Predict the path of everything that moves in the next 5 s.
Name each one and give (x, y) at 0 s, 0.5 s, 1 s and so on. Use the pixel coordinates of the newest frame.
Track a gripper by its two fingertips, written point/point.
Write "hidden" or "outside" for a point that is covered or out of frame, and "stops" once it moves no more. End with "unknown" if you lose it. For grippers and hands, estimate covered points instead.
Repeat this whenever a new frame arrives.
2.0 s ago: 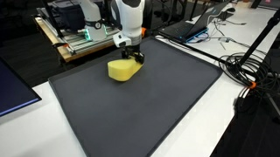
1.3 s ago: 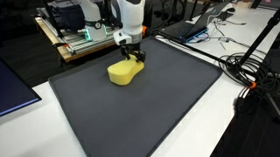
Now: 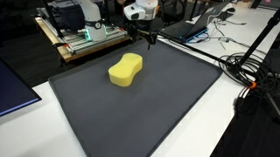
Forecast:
gripper: (134, 44)/(148, 49) (138, 40)/(152, 48) (141, 43)/(152, 53) (142, 48)/(151, 59) (140, 52)/(146, 64) (137, 55)/(141, 68) (134, 56)/(137, 70) (139, 52)/(144, 65) (137, 44)/(146, 54) (124, 36)/(136, 43) (112, 36)/(127, 40)

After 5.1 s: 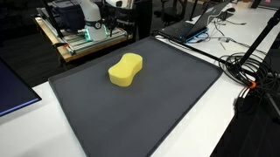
gripper: (112, 37)/(126, 40) (112, 41)/(128, 38) (118, 40)/(131, 33) (117, 37)/(129, 30) (113, 43)/(125, 41) (103, 51)/(115, 52) (97, 52)/(111, 53) (97, 54)/(113, 56) (105, 52)/(124, 55) (118, 42)/(137, 47) (125, 41)/(142, 47)

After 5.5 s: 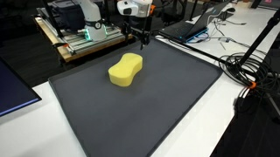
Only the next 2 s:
gripper: (127, 43)/(141, 49) (126, 41)/(139, 47) (125, 36)/(138, 42) (121, 33)/(135, 38) (116, 31)/(132, 33)

